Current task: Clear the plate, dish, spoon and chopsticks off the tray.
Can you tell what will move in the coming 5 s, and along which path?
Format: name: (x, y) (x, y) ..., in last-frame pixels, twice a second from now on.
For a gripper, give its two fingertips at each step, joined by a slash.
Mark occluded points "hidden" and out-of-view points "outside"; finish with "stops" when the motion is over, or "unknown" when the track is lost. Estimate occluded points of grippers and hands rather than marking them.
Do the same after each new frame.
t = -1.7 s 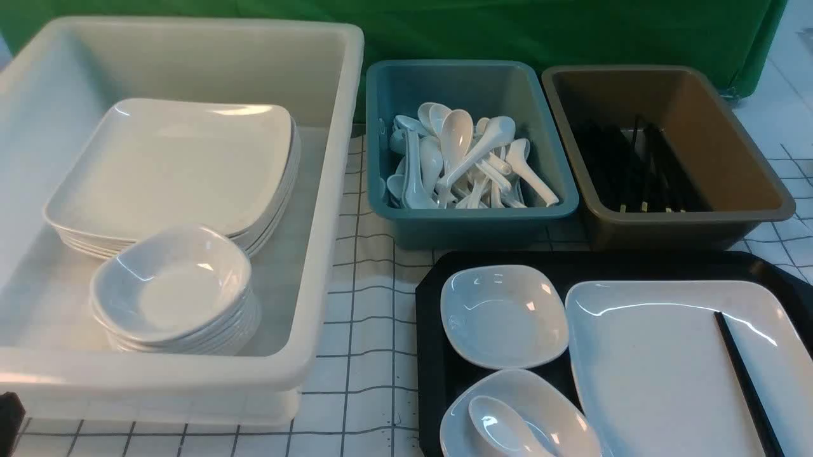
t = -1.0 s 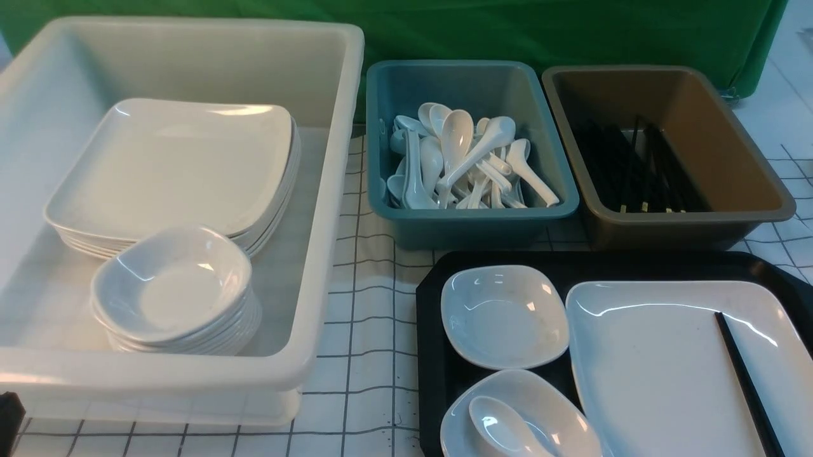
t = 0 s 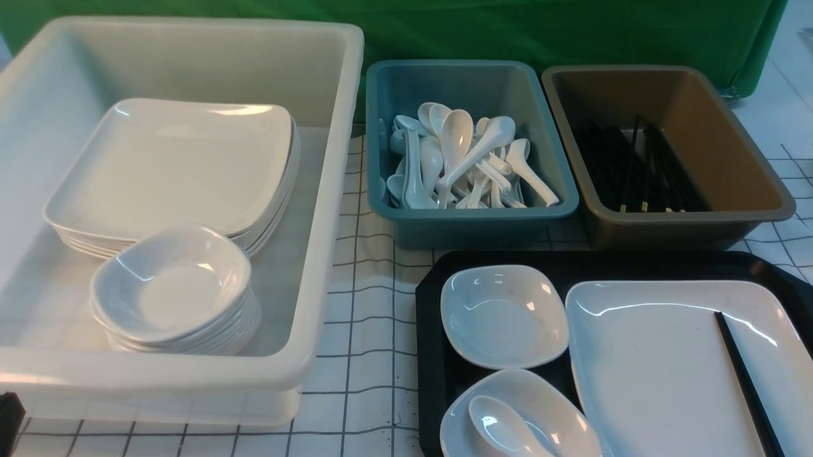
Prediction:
black chopsticks: (750, 387) (750, 387) (750, 387) (750, 387) (750, 387) (750, 387) (768, 368) (743, 223) (697, 100) (629, 166) (629, 166)
robot's right gripper: outside outside outside outside (732, 440)/(761, 442) (745, 434)/(792, 433) (765, 438)/(785, 438) (784, 182)/(805, 182) (676, 94)/(694, 95) (685, 181)/(691, 181) outside

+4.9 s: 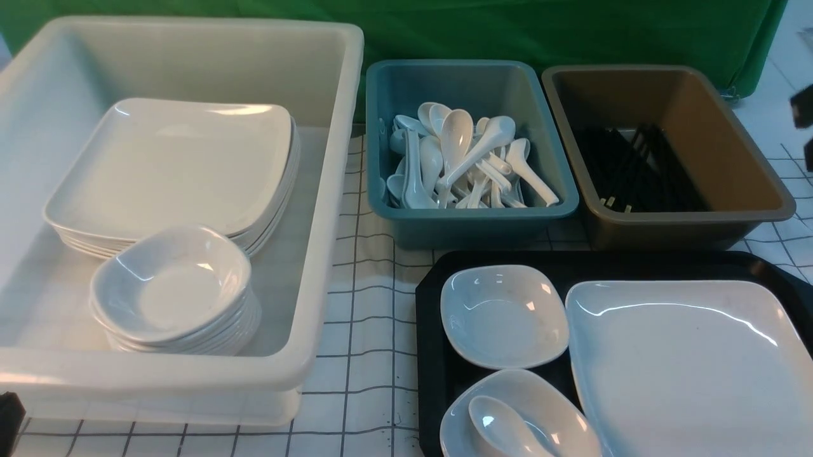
white soup spoon: (507, 429) (507, 429) (507, 429) (507, 429) (507, 429) (507, 429) hidden hidden hidden hidden (501, 256)
robot's left gripper: (7, 404)/(11, 404) (1, 404)/(5, 404) (22, 395)/(25, 394) outside (213, 323)/(215, 323) outside outside outside outside (701, 409)/(702, 413) (534, 186)/(537, 187)

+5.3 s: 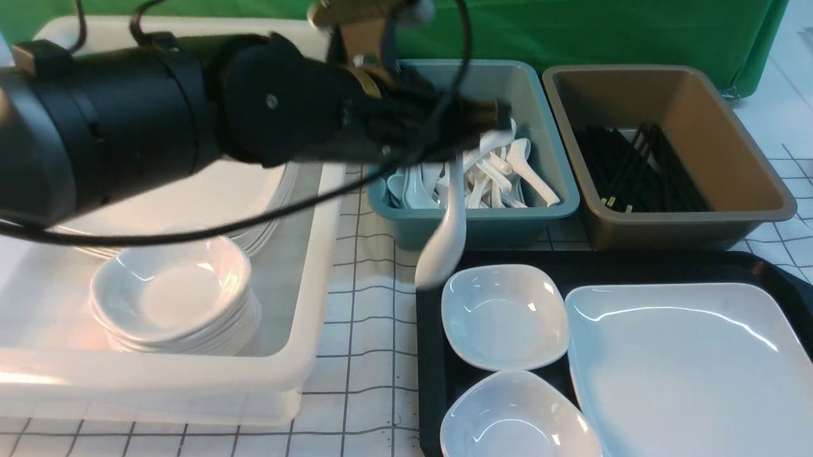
white soup spoon: (445, 226) (435, 106) (421, 95) (406, 112) (394, 124) (394, 124) hidden hidden (394, 124) stops
large white plastic tub: (173, 216) (173, 216) (173, 216) (173, 216) (174, 216) (178, 217) (192, 221) (199, 224) (182, 221) stops
robot's left gripper: (468, 130)/(471, 130) outside (424, 32)/(436, 28) (391, 79)/(437, 67) (373, 91)/(383, 92) (398, 377)/(400, 378) (477, 386)/(497, 400) (486, 305)/(502, 316) (387, 353)/(387, 353) (362, 336)/(362, 336) (544, 406)/(551, 413)

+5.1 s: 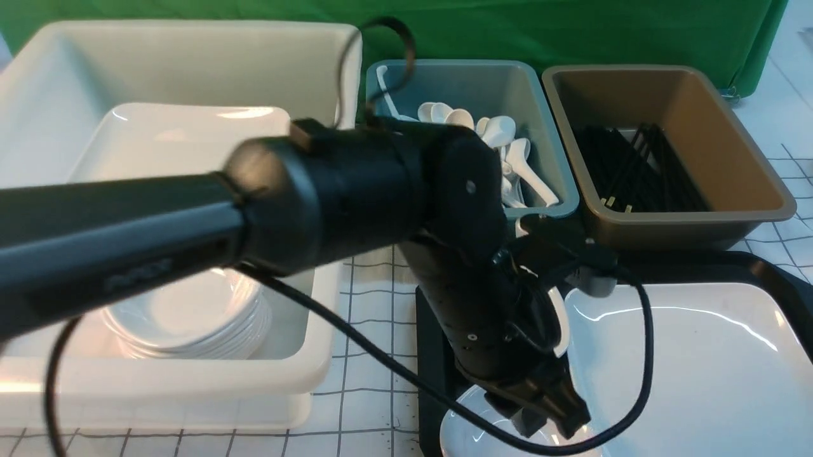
small white dish: (520, 424) (521, 426) (522, 429) (522, 429) (520, 378) (455, 214) (158, 182) (158, 224) (171, 260) (179, 284) (184, 284)
robot's left gripper: (529, 408)/(541, 420) (468, 383)/(494, 421) (468, 389)/(494, 427) (487, 418)/(495, 428) (517, 352)/(519, 353) (403, 128)/(405, 129) (74, 175)/(76, 175) (104, 222)/(105, 222) (116, 267)/(124, 262) (84, 255)/(123, 236) (78, 143)/(122, 117)

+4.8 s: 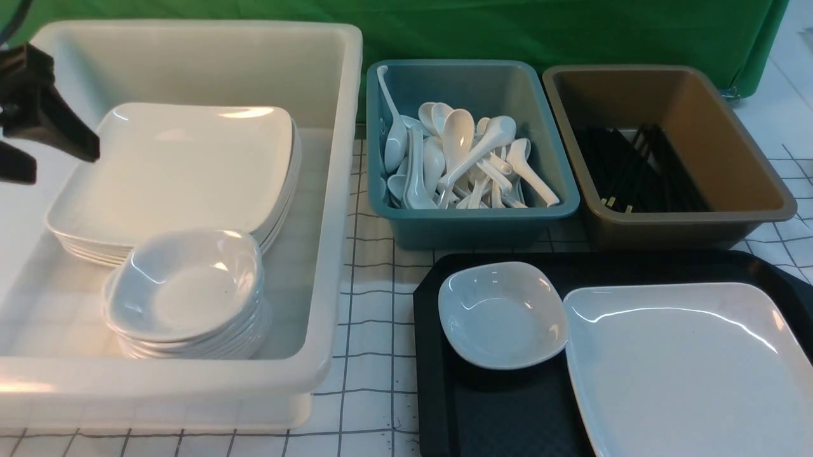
small white dish: (503, 315) (503, 315) (503, 315) (503, 315) (503, 315) (501, 307) (472, 295) (336, 282) (200, 269) (131, 266) (135, 270)
robot's left gripper: (41, 169)/(94, 145) (290, 162)/(299, 158) (461, 338)/(469, 342) (535, 342)/(571, 383) (520, 324)/(548, 372) (507, 342)/(527, 380) (518, 337)/(521, 343) (513, 191)/(514, 193) (198, 138)/(200, 139) (182, 244)/(185, 244) (202, 246)/(213, 246)

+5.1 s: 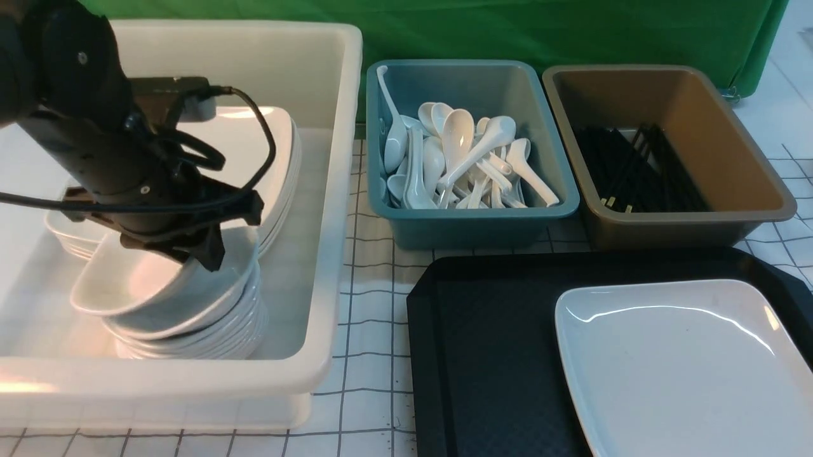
small white dish: (135, 270) (177, 282) stops
white square plate: (689, 373) (689, 373) (689, 373) (689, 373) (689, 373) (689, 373) (692, 373) (709, 373) (721, 367) (724, 363) (728, 360)
black tray: (612, 357) (612, 357) (612, 357) (612, 357) (612, 357) (612, 357) (614, 357) (622, 356) (631, 354) (635, 354) (638, 354)
robot's left gripper: (199, 253)/(215, 254) (256, 243)/(295, 239) (331, 207)/(346, 204) (628, 412)/(635, 414) (604, 428)/(657, 451) (550, 374)/(610, 389) (563, 405)/(621, 416) (609, 413)/(668, 421) (623, 393)/(670, 400) (635, 346)/(677, 348) (633, 362)/(668, 361)

